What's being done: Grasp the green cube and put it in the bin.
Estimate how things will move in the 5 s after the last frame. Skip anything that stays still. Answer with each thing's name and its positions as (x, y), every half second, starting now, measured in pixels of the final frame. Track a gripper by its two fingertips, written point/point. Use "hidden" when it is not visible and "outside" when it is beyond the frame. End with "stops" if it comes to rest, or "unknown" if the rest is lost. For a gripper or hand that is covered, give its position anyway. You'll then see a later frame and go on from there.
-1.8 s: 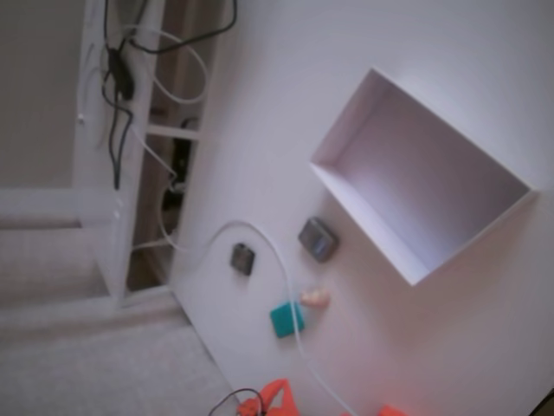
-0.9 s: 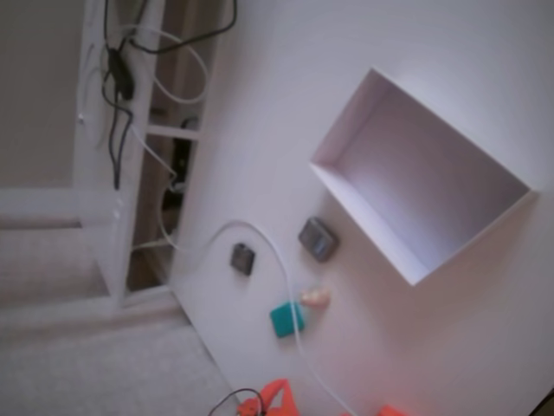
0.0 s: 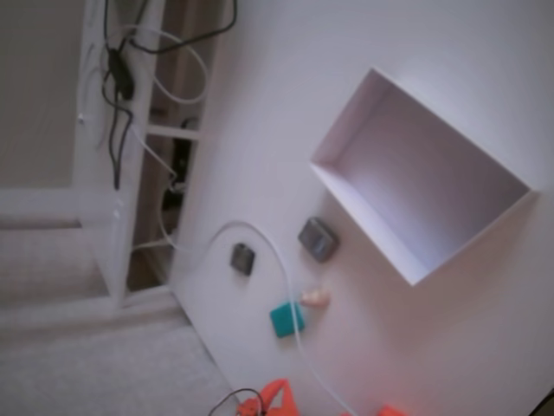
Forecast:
green cube: (287, 319) (287, 319) (287, 319) (287, 319) (287, 319) (287, 319) (287, 319) (287, 319) (289, 320) (290, 321) (275, 309)
orange gripper: (282, 380)/(287, 380) (282, 380)/(287, 380) (225, 380)/(262, 382) (192, 307)/(257, 350) (219, 304)/(280, 345) (243, 299)/(301, 339) (256, 294)/(308, 334) (266, 298)/(306, 331) (279, 305)/(306, 330) (283, 309)/(305, 330) (266, 296)/(291, 317)

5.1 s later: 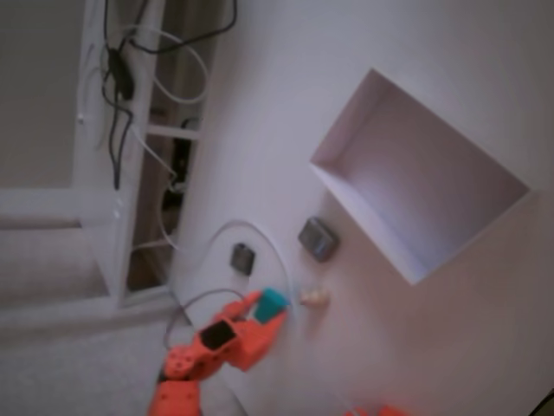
green cube: (270, 305) (222, 231) (298, 190) (374, 149) (389, 141) stops
orange gripper: (261, 292)/(287, 313) (206, 214)/(245, 232) (234, 183)/(289, 213) (261, 152)/(332, 194) (120, 306)/(201, 302) (158, 373)/(230, 363) (222, 357)/(285, 361) (281, 362)/(287, 361) stops

